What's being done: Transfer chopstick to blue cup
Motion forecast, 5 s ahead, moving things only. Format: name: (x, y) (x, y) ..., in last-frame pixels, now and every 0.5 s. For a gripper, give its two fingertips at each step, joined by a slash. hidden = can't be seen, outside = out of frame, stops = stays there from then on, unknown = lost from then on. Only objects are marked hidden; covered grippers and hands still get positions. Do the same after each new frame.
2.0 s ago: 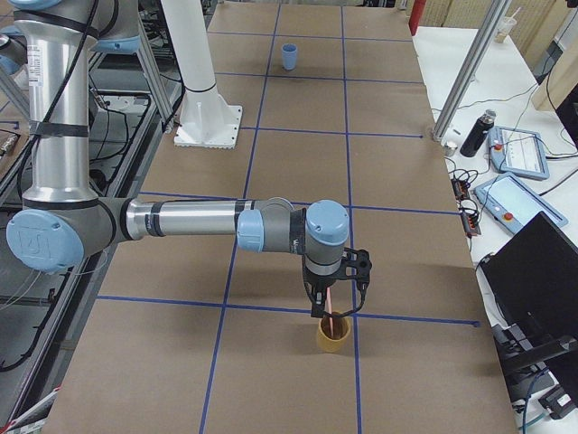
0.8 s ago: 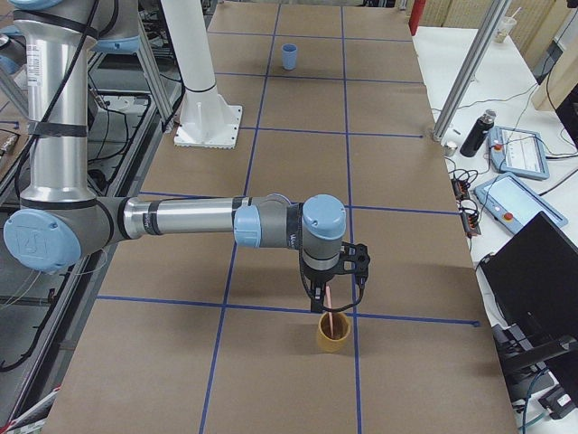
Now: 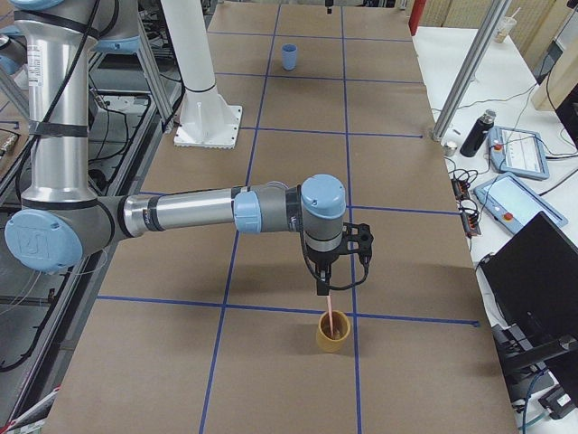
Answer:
blue cup: (289, 56) (289, 56) (289, 56) (289, 56) (289, 56) (289, 56) (290, 55) (298, 59) (313, 72) (329, 94) (341, 113)
robot's left gripper: (327, 8)/(328, 15) (308, 35)/(312, 41) (292, 38)/(295, 43) (289, 40)/(290, 46) (288, 44)/(289, 50) (287, 49)/(289, 53) (288, 52)/(289, 53) (292, 52)/(292, 52) (314, 64)/(315, 64) (334, 83)/(334, 84) (337, 107)/(337, 108)

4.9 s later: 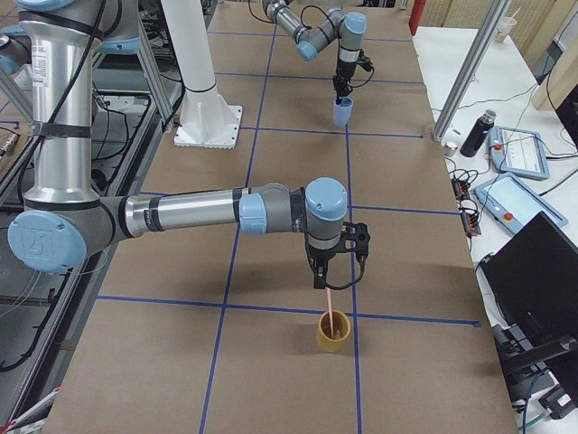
blue cup: (342, 111) (337, 120) stops
robot's left gripper: (337, 104)/(338, 105) (332, 113)/(332, 114) (330, 106)/(335, 113) (337, 84)/(346, 93) (337, 81)/(346, 89) (338, 79)/(347, 87) (339, 77)/(348, 85) (338, 76)/(346, 84) stops
robot's right gripper: (320, 253)/(319, 284) (320, 253)/(319, 284) (320, 253)/(320, 283) (324, 261)/(322, 292) (333, 268)/(330, 299) (345, 264)/(352, 294) (334, 273)/(355, 295) (328, 276)/(350, 296) (330, 287)/(346, 300) (331, 288)/(345, 299) (330, 282)/(344, 293)

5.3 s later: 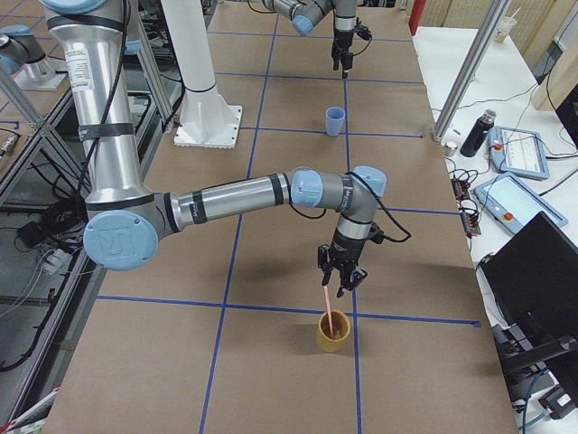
robot's right gripper: (325, 285)/(340, 296) (320, 293)/(332, 303) (321, 298)/(329, 304) (324, 299)/(330, 304) (326, 301)/(329, 303) (328, 296)/(333, 300) (326, 289)/(338, 298) (333, 284)/(348, 293) (332, 278)/(348, 287) (330, 295)/(347, 303) (339, 287)/(355, 294)

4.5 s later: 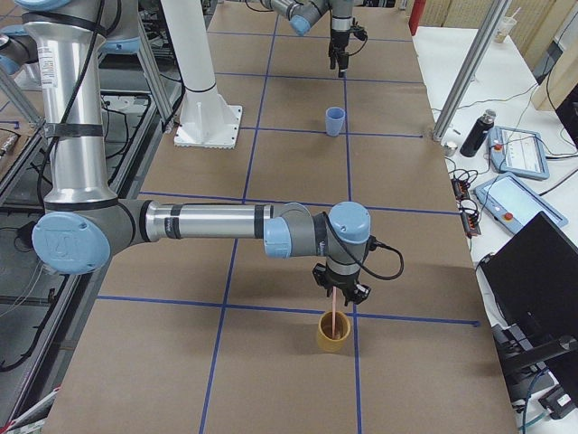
robot's right gripper: (330, 294)/(347, 303) (339, 288)/(355, 295) (334, 290)/(349, 297) (330, 296)/(340, 301) (333, 291)/(346, 298) (330, 299)/(348, 307) (323, 305)/(341, 312) (323, 300)/(341, 307) (323, 295)/(340, 301) (324, 293)/(337, 298) (328, 294)/(332, 296)

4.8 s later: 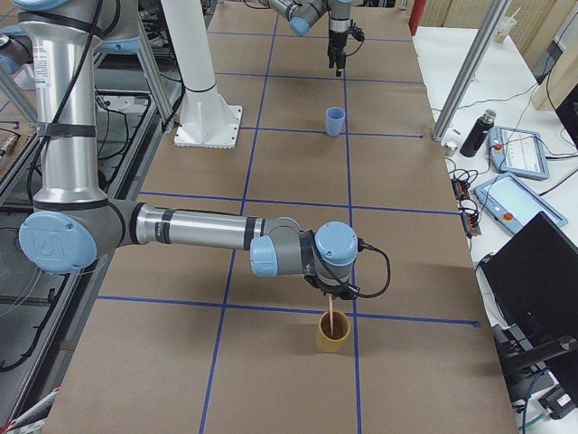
pink chopstick: (331, 316) (329, 315) (326, 315) (330, 298) (337, 272) (351, 204) (349, 138) (341, 100) (341, 91) (345, 92) (348, 93)
yellow-brown cup: (333, 332) (327, 331) (320, 331) stops
robot's left gripper: (331, 71)/(337, 79) (331, 71)/(337, 79) (331, 71)/(337, 79) (331, 71)/(337, 79) (331, 71)/(337, 79) (331, 71)/(337, 79) (333, 68)/(340, 76) (340, 53)/(345, 60) (341, 34)/(344, 40) (341, 24)/(342, 30) (341, 24)/(342, 30)
robot's right gripper: (326, 293)/(335, 297) (328, 294)/(331, 296) (332, 291)/(335, 293) (335, 281)/(338, 283) (347, 243)/(351, 245) (364, 175)/(367, 177) (366, 113)/(368, 115) (353, 77)/(355, 79) (353, 69)/(354, 71) (360, 68)/(361, 69) (359, 75)/(360, 77)

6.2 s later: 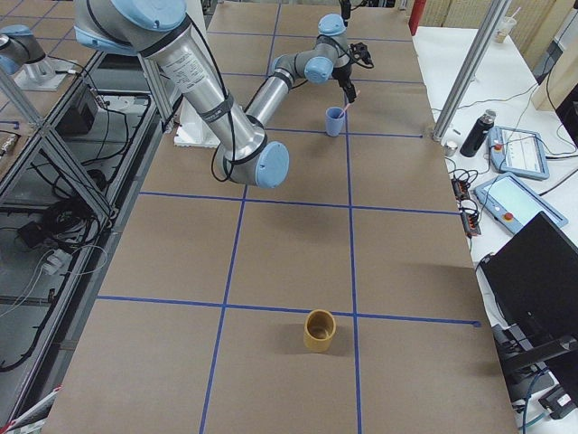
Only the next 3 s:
robot's left gripper: (342, 23)/(344, 30) (345, 13)/(346, 19) outside/(343, 3) outside/(331, 2) stops
robot's right gripper: (343, 90)/(352, 103) (346, 120)/(351, 138) (341, 175)/(342, 196) (324, 242)/(329, 271) (317, 271)/(319, 302) (315, 280)/(316, 312) (315, 283)/(314, 315)

